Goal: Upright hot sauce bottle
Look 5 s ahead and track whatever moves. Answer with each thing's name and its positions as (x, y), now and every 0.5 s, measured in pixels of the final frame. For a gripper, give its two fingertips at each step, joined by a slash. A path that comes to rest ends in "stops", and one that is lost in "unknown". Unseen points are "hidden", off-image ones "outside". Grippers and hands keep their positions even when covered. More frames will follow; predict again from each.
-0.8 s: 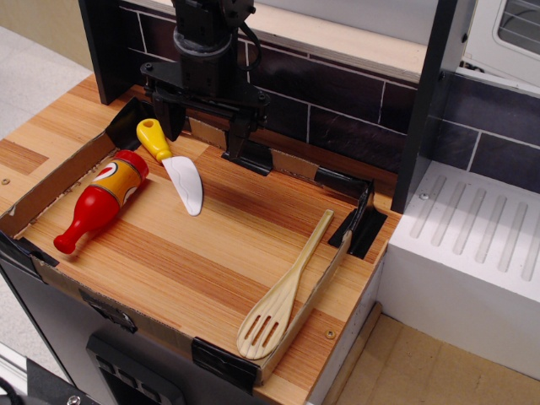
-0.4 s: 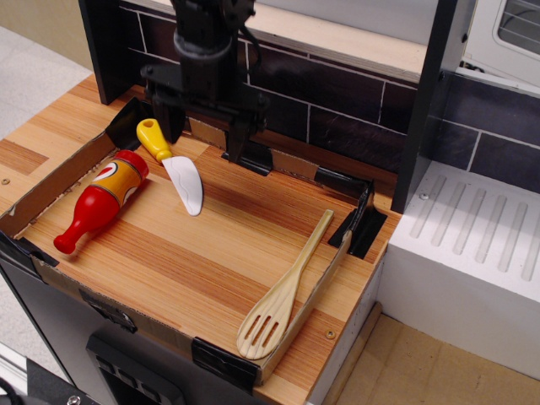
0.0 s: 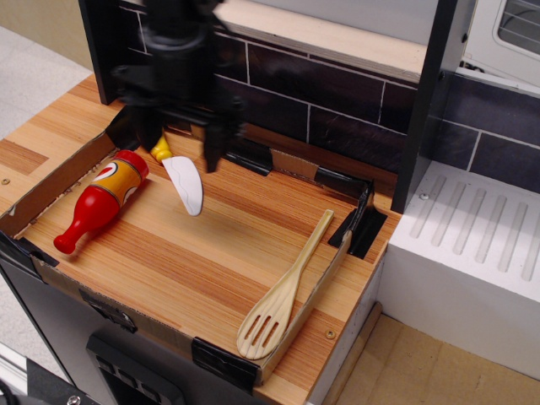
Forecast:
red hot sauce bottle: (105, 197) (105, 197) (105, 197) (105, 197) (105, 197) (105, 197) (102, 199) (98, 202) (107, 218) (110, 245) (118, 263)
black robot gripper: (148, 152)/(211, 171) (95, 181)/(156, 204) (41, 211)/(101, 237) (27, 229)/(80, 253) (39, 240)/(82, 259) (50, 250)/(83, 265) (46, 252)/(77, 264) (39, 251)/(69, 261) (48, 244)/(83, 254) (59, 246)/(97, 254) (81, 251)/(120, 256)

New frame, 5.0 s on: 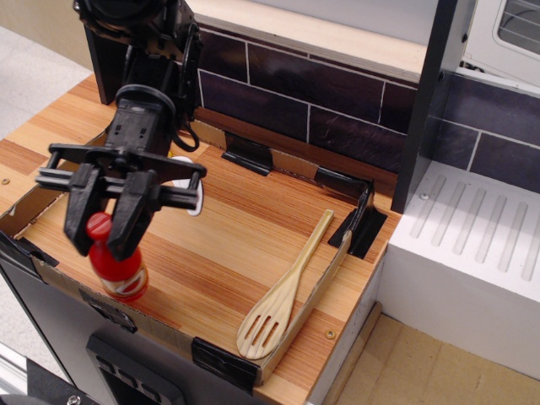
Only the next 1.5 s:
red hot sauce bottle: (118, 263) (150, 241) (161, 246) (162, 249)
black robot gripper: (81, 251)/(120, 256) (117, 227)/(154, 230) (126, 228)/(171, 228) (110, 222)/(183, 221)

